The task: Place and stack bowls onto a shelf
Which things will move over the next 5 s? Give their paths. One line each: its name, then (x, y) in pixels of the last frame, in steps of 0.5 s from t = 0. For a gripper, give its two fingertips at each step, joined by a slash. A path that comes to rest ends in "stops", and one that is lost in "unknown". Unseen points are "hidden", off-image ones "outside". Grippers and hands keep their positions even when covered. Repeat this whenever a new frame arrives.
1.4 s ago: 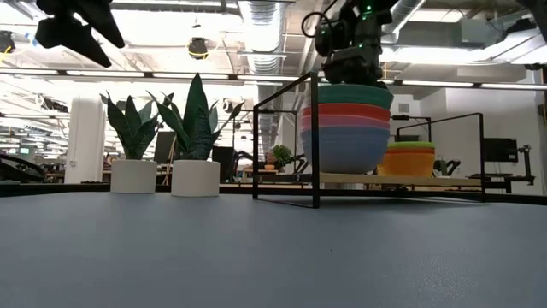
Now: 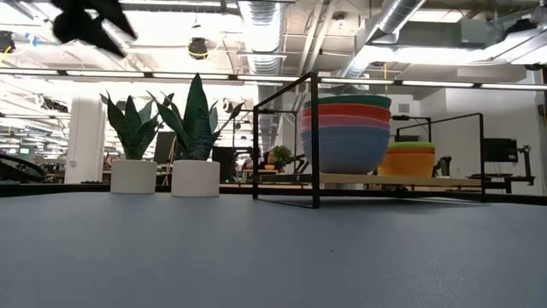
robot's left gripper: (125, 55)/(136, 38) (139, 2)/outside (126, 20)/outside (127, 66)/(113, 31) (131, 80)/(114, 48) (130, 81)/(112, 47) outside outside outside/(22, 29) outside/(30, 44) outside/(30, 45)
robot's right gripper: outside outside outside (460, 3)/(446, 24) (445, 52)/(431, 73) (441, 73)/(430, 92) stops

